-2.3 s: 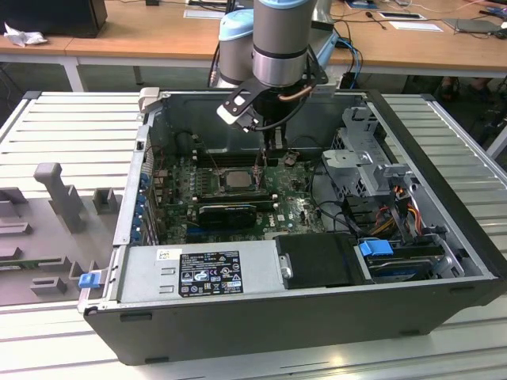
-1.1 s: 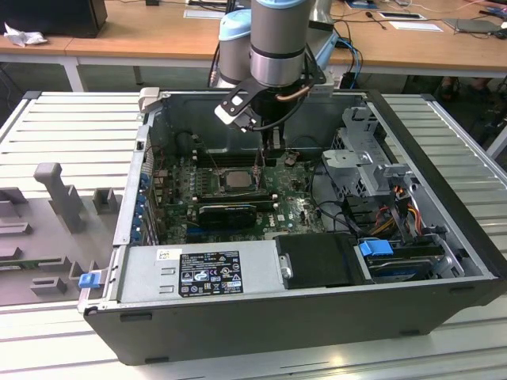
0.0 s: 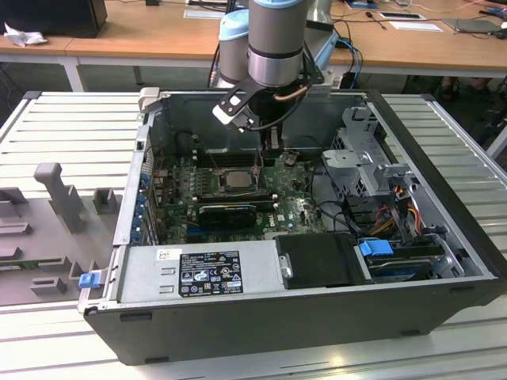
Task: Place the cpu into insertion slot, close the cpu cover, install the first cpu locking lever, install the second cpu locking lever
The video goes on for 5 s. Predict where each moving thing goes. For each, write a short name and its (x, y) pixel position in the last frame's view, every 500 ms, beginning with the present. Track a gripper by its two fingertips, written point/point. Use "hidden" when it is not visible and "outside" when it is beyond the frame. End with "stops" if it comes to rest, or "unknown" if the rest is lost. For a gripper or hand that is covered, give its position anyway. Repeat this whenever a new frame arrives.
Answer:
metal cpu cover: (256, 169) (245, 175) (239, 178) stops
gripper: (268, 167)/(267, 163) (265, 167)/(264, 163) (259, 168)/(258, 164) (250, 172)/(250, 168) (240, 173)/(240, 169) (238, 170)/(237, 166) (238, 165)/(238, 161) (238, 160)/(238, 156) (238, 157)/(237, 153) stops

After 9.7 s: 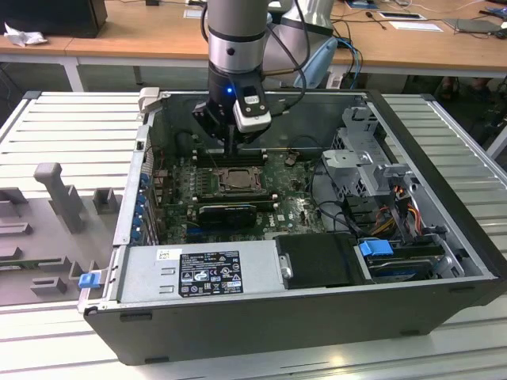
gripper: (234, 158)/(228, 157) (234, 158)/(227, 157) (230, 158)/(230, 158) (229, 158)/(229, 158) (222, 158)/(221, 158) (215, 158)/(215, 158) (213, 158)/(213, 158) (210, 158)/(210, 158) (204, 158)/(204, 158) (200, 156)/(200, 156) (198, 155)/(198, 155)

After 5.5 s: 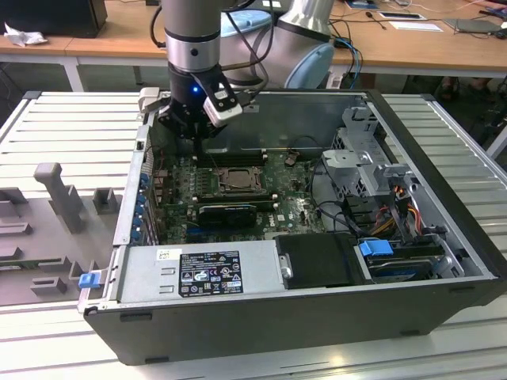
cpu locking lever: (211, 157) (213, 156) (218, 157) (231, 161) (234, 161) stops
gripper: (198, 154)/(198, 154) (200, 151)/(200, 151) (214, 151)/(214, 151) (228, 151)/(227, 151) (233, 152)/(233, 152) (233, 155)/(233, 155) (233, 156)/(233, 156) (233, 158)/(233, 158) (236, 157)/(235, 157) (240, 157)/(239, 157) (244, 159)/(244, 159)

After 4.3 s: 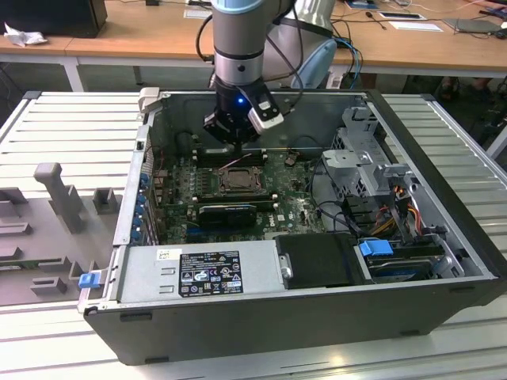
gripper: (238, 157)/(238, 157) (244, 158)/(243, 158) (245, 160)/(245, 160) (246, 162)/(246, 162) (246, 164)/(246, 164) (246, 165)/(245, 165) (246, 165)/(246, 165) (246, 165)/(246, 165) (246, 166)/(246, 166) (246, 166)/(246, 166) (246, 162)/(246, 162)

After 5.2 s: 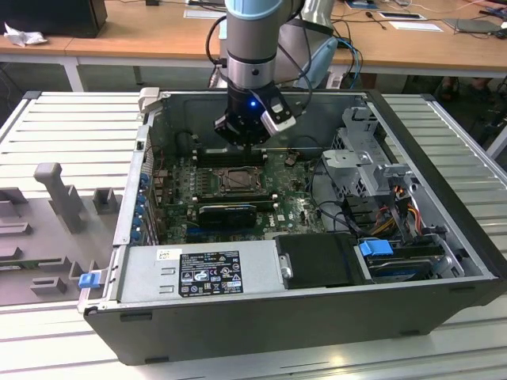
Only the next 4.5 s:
gripper: (247, 158)/(246, 158) (247, 160)/(247, 160) (247, 161)/(247, 161) (247, 161)/(247, 161) (247, 161)/(247, 161) (248, 156)/(248, 156) (249, 163)/(249, 163) (250, 165)/(250, 165) (251, 170)/(250, 170) (251, 178)/(250, 178)

